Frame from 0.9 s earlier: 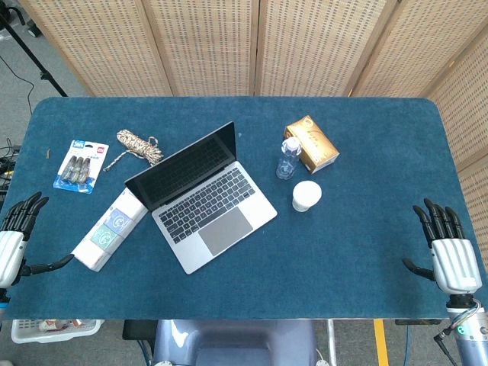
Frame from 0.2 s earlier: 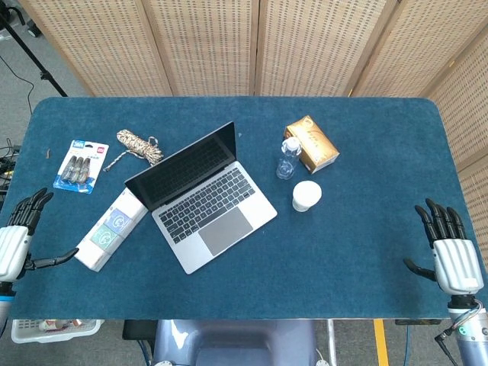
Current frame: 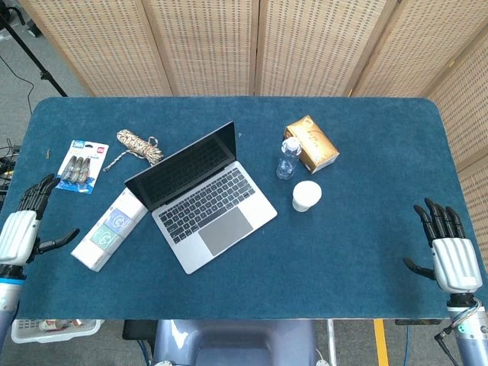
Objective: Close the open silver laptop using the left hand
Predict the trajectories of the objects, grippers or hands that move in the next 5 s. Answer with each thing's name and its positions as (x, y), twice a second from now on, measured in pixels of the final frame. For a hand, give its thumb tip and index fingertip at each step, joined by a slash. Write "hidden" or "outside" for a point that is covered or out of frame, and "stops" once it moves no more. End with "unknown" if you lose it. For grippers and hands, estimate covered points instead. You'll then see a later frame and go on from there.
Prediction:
silver laptop: (203, 197) (203, 197) (204, 198) (207, 201) (210, 208) (213, 212) (215, 215) stops
left robot hand: (79, 230)/(59, 179) (127, 184)/(123, 145) (160, 179)/(165, 148) (169, 185)/(178, 165) (185, 199)/(195, 181) (199, 212)/(206, 194) (211, 223)/(215, 206) (218, 228)/(220, 213) (211, 222)/(214, 202) (176, 215)/(173, 179) (99, 230)/(73, 180)

